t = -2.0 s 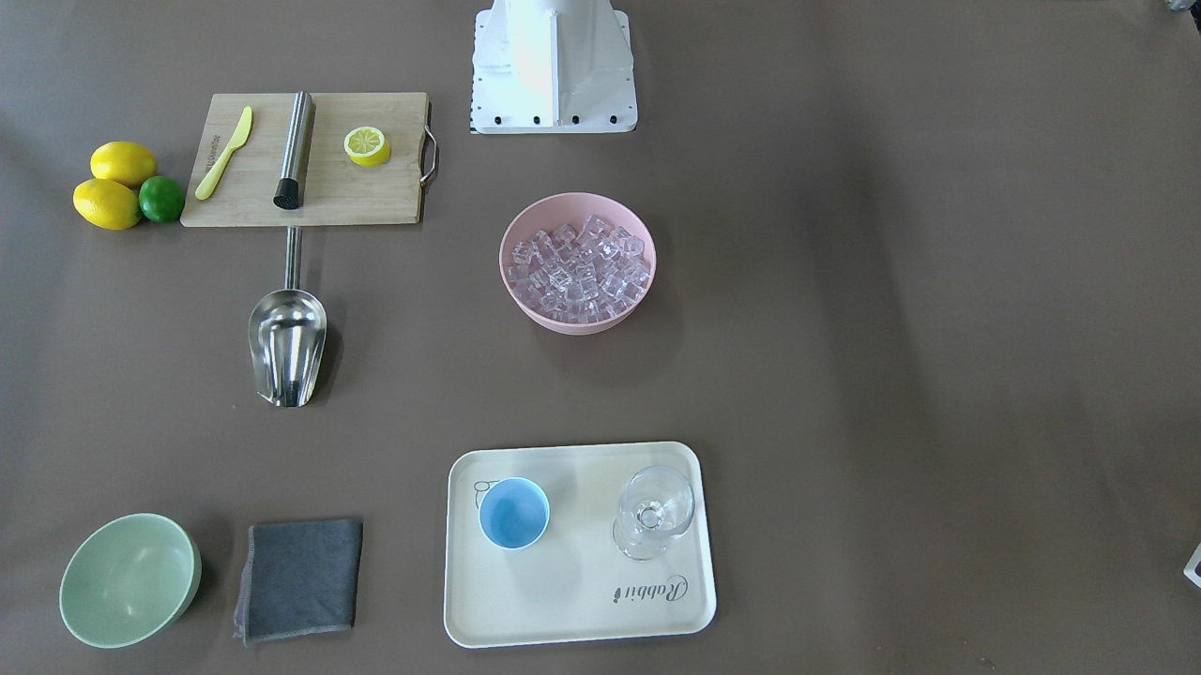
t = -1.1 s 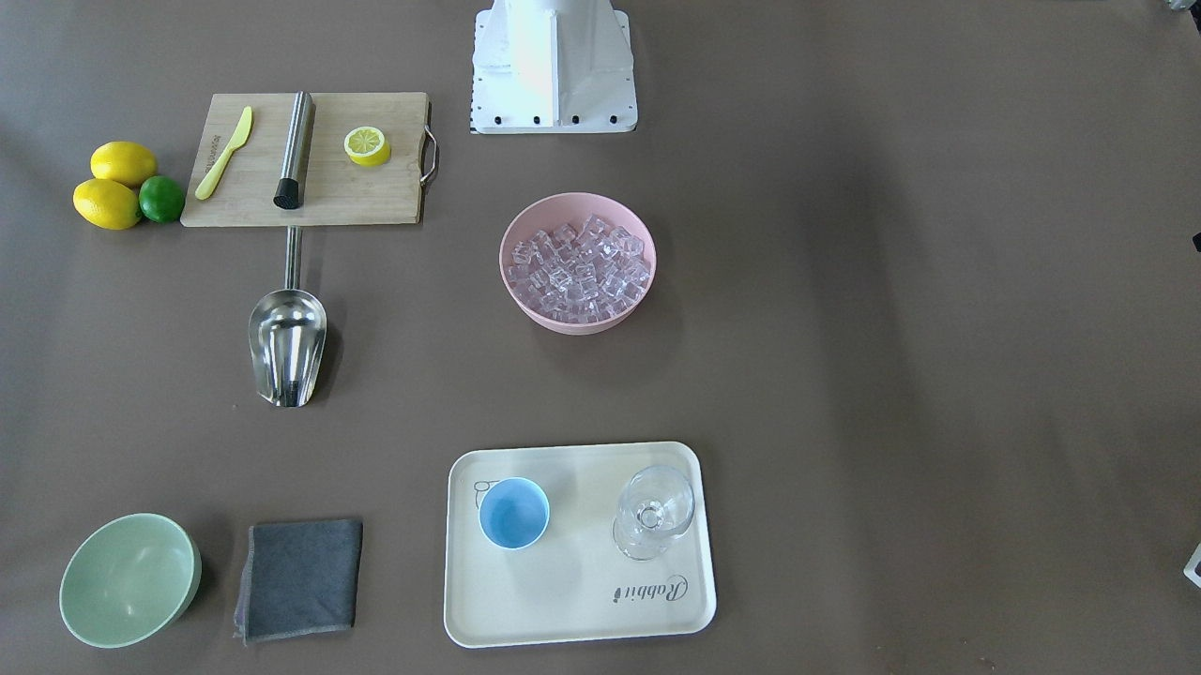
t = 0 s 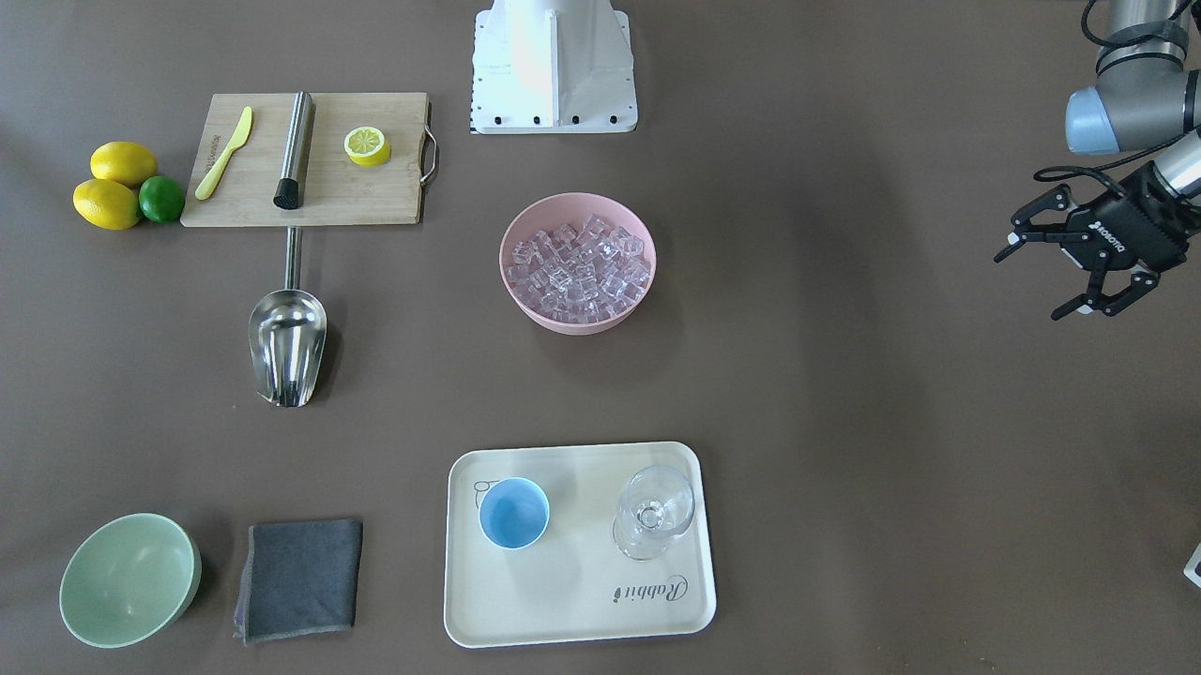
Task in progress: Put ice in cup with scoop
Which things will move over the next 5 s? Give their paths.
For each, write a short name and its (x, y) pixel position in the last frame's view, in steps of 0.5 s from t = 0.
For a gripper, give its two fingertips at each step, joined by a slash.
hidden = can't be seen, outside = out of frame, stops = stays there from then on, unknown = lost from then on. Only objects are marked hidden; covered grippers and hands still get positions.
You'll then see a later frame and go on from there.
robot's left gripper: (1052, 313)/(998, 262) (954, 329)/(916, 270) (852, 330)/(836, 272) (766, 318)/(760, 263) (715, 307)/(712, 251) (690, 296)/(687, 244) (681, 306)/(674, 254) (670, 300)/(663, 249) (666, 304)/(657, 251) stops
robot's right gripper: outside (145, 231)/(66, 230) (246, 245)/(174, 247) (285, 252)/(217, 252) (317, 248)/(250, 248) (323, 247)/(260, 251) (318, 253)/(263, 256) (317, 258)/(273, 260) (316, 259)/(281, 260) (313, 260)/(284, 261) (306, 259)/(291, 260)

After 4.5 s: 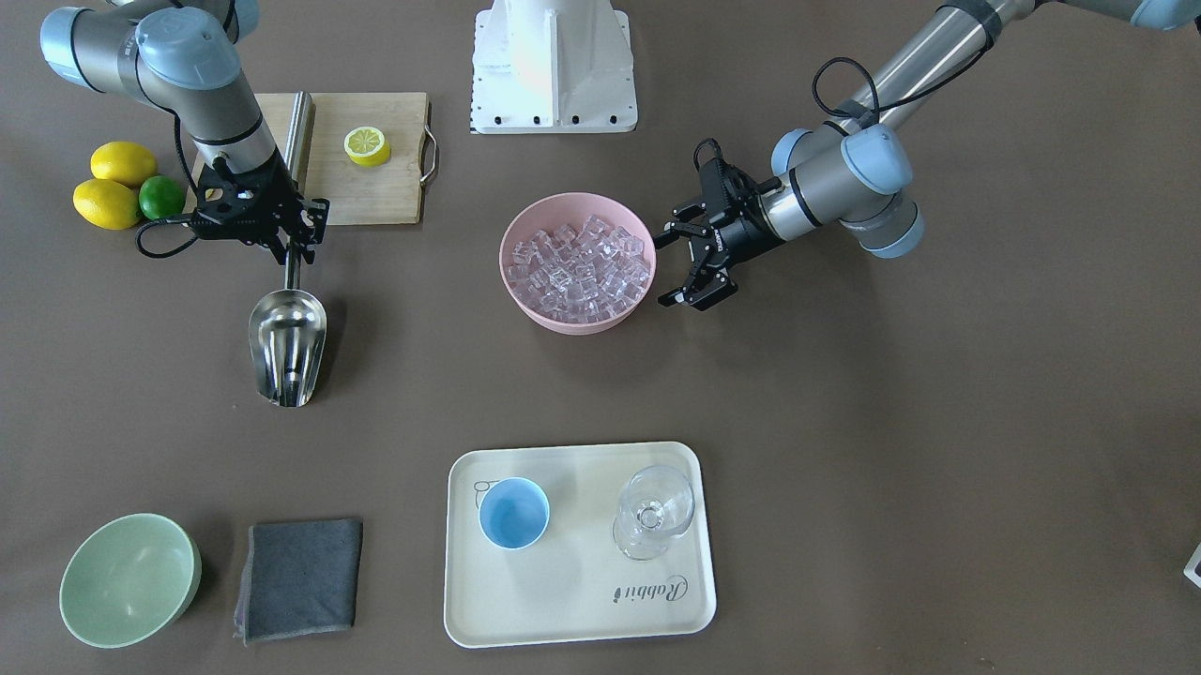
metal scoop: (287, 334) (286, 328) (284, 323) (242, 339) (175, 369) (197, 347) (321, 269) (414, 207) (449, 176) (456, 185) (464, 193)
robot's right gripper: (313, 260)/(284, 261) (307, 259)/(292, 259) (302, 243)/(287, 245) (246, 262)/(228, 267) (124, 306)/(101, 313) (96, 273)/(76, 285) (222, 198)/(208, 213) (329, 147)/(318, 162) (359, 114)/(350, 128) (368, 93)/(357, 108) (387, 112)/(375, 126)

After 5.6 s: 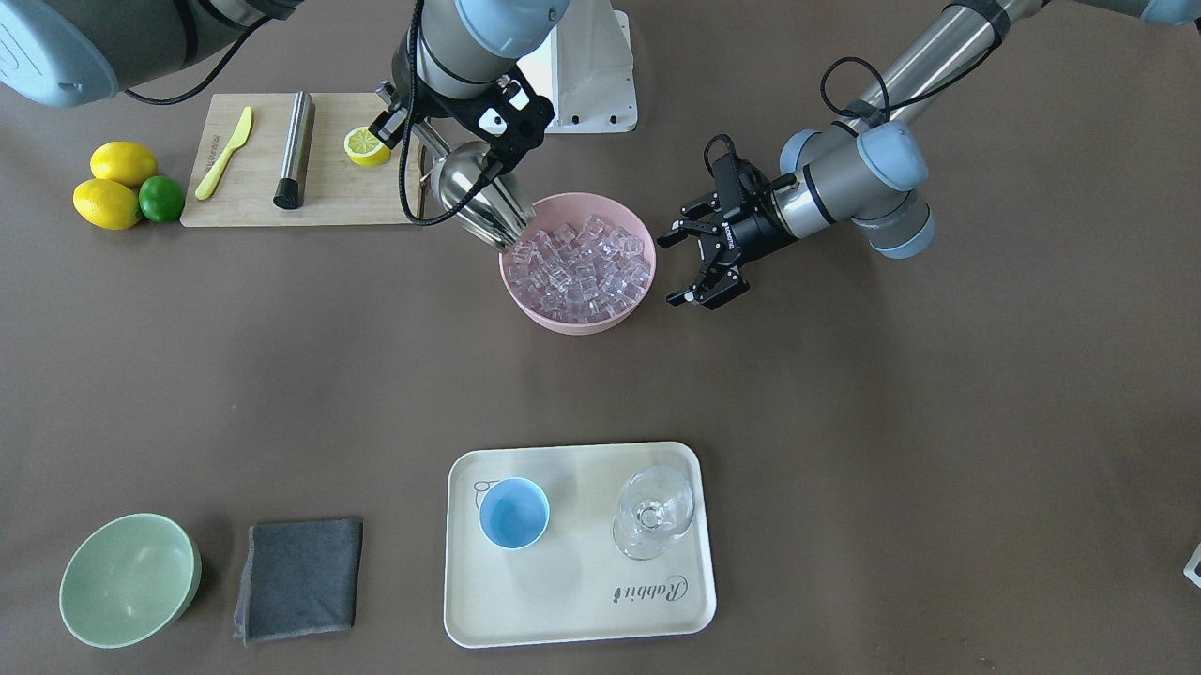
metal scoop: (480, 189) (494, 198) (507, 207) (518, 215) (526, 224) (538, 235) (554, 246) (566, 252) (564, 246) (567, 248) (572, 255)
robot's right gripper: (408, 109)/(397, 123) (422, 110)/(412, 123) (444, 126)/(434, 139) (455, 138)/(444, 150) (465, 152)/(455, 164) (478, 164)/(468, 176) (492, 175)/(482, 187) (504, 191)/(495, 203) (496, 196)/(489, 208) (492, 201)/(486, 213) (494, 221)/(489, 233)

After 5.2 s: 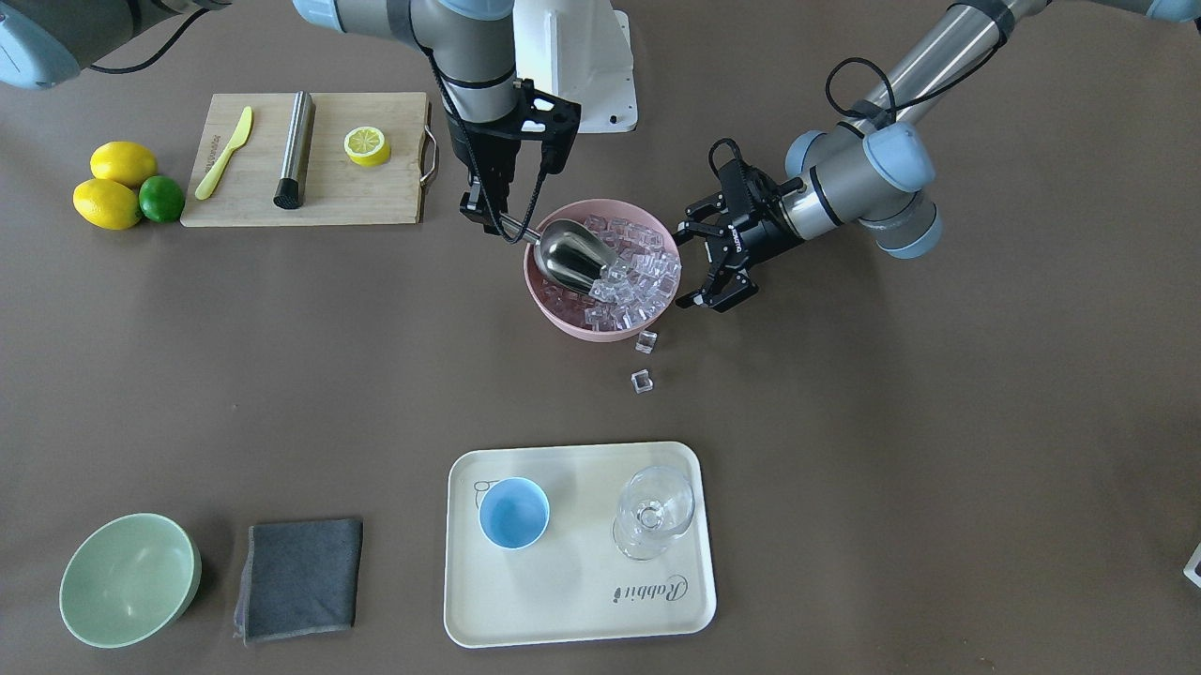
metal scoop: (574, 257) (579, 250) (583, 244) (588, 238) (592, 235) (595, 231) (598, 222) (601, 213) (604, 206) (589, 215) (567, 233)
robot's left gripper: (679, 308)/(666, 254) (690, 310)/(677, 255) (693, 311)/(680, 256) (697, 312)/(684, 257) (699, 313)/(686, 257) (703, 314)/(691, 257) (703, 312)/(691, 256) (704, 313)/(692, 256) (711, 312)/(699, 254) (722, 317)/(710, 258) (741, 321)/(728, 260)
robot's right gripper: (499, 220)/(494, 232) (510, 218)/(506, 230) (511, 216)/(507, 227) (510, 204)/(506, 216) (510, 208)/(506, 220) (523, 207)/(521, 219) (531, 209)/(530, 221) (524, 210)/(524, 223) (524, 201)/(523, 215) (519, 200)/(517, 214) (482, 223)/(479, 238)

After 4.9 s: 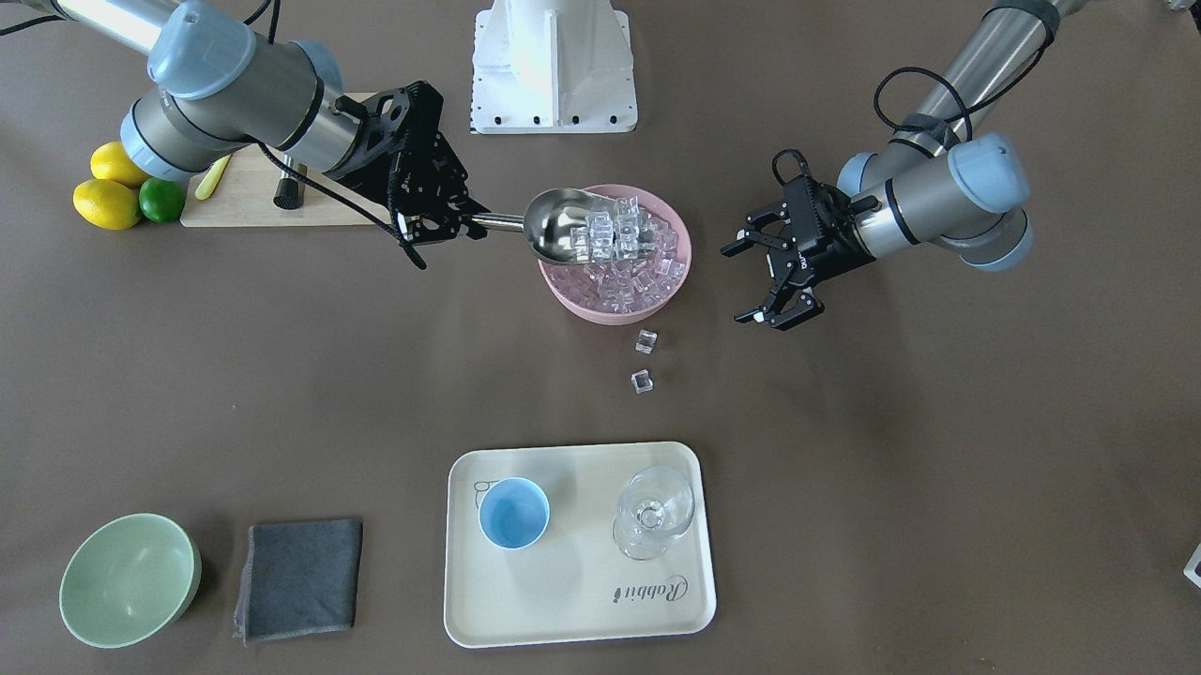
metal scoop: (572, 227) (539, 267) (497, 317) (455, 368) (421, 413) (411, 444) (404, 468) (423, 447) (442, 427) (452, 418) (452, 420)
robot's left gripper: (737, 322)/(724, 261) (787, 297)/(766, 237) (848, 304)/(815, 246) (922, 316)/(876, 265) (1017, 300)/(957, 259) (1138, 268)/(1069, 244) outside/(1159, 228) outside/(1197, 221) outside/(1196, 221) outside/(1187, 231) outside/(1188, 235)
robot's right gripper: (489, 218)/(486, 233) (448, 248)/(443, 265) (416, 272)/(408, 289) (382, 305)/(371, 322) (346, 354)/(332, 370) (340, 378)/(324, 392) (353, 380)/(336, 394) (386, 368)/(370, 381) (402, 336)/(386, 349) stops

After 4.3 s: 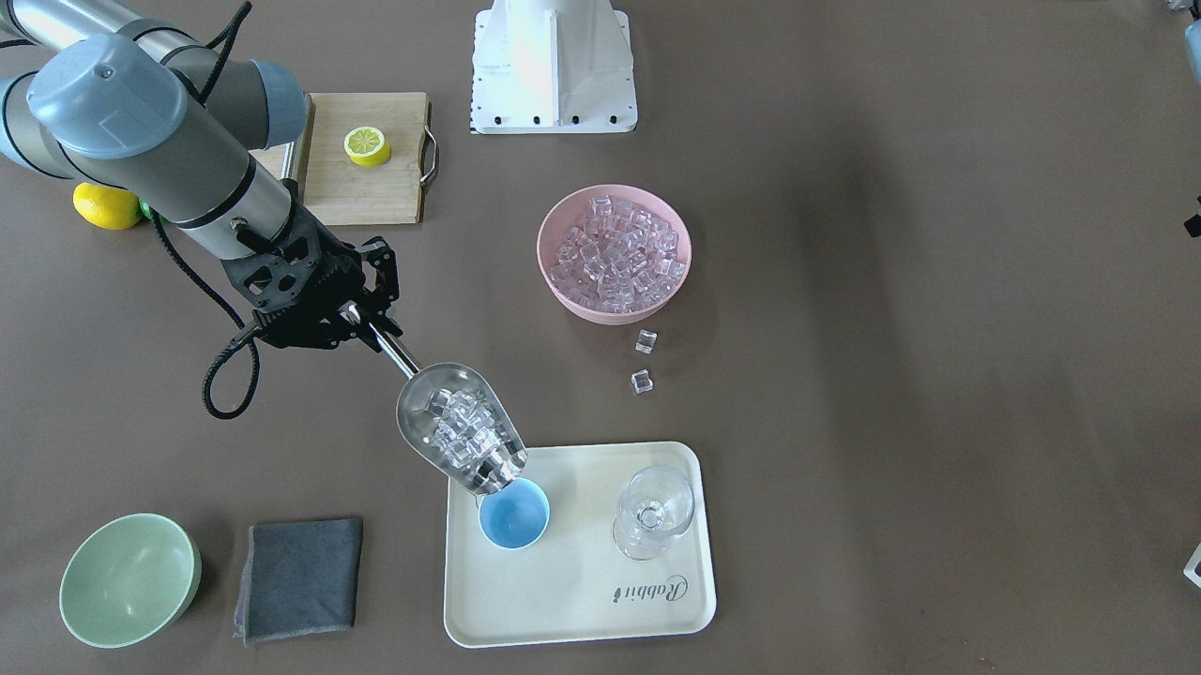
metal scoop: (452, 416) (452, 419) (452, 421) (453, 424) (455, 434) (460, 436) (466, 434) (470, 433) (455, 427) (432, 423) (390, 426)
robot's right gripper: (398, 333)/(383, 345) (395, 335)/(379, 347) (395, 337)/(380, 349) (399, 338)/(384, 349) (403, 346)/(387, 358) (406, 351)/(390, 363) (415, 347)/(400, 359) (418, 344)/(402, 356) (407, 340)/(392, 352) (383, 334)/(368, 346) (323, 334)/(307, 346)

